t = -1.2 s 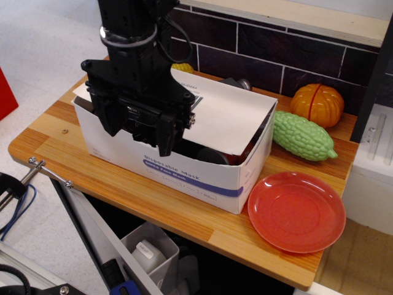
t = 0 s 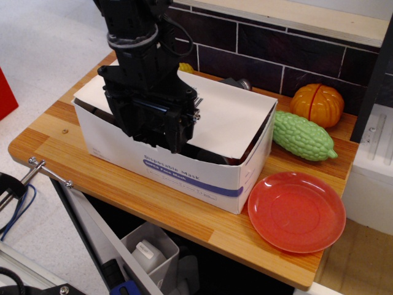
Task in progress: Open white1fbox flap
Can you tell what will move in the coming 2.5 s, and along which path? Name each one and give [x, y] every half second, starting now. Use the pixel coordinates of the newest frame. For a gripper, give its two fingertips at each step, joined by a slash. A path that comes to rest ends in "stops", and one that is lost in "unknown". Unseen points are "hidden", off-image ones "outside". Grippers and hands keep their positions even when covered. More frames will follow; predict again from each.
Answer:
white cardboard box flap: [177, 103] [177, 104] [177, 102] [178, 95] [188, 67] [198, 41]
black robot gripper: [130, 136]/[176, 153] [133, 144]/[180, 159] [136, 148]/[185, 163] [136, 135]/[185, 152] [152, 85]/[199, 101] [168, 39]/[213, 55]

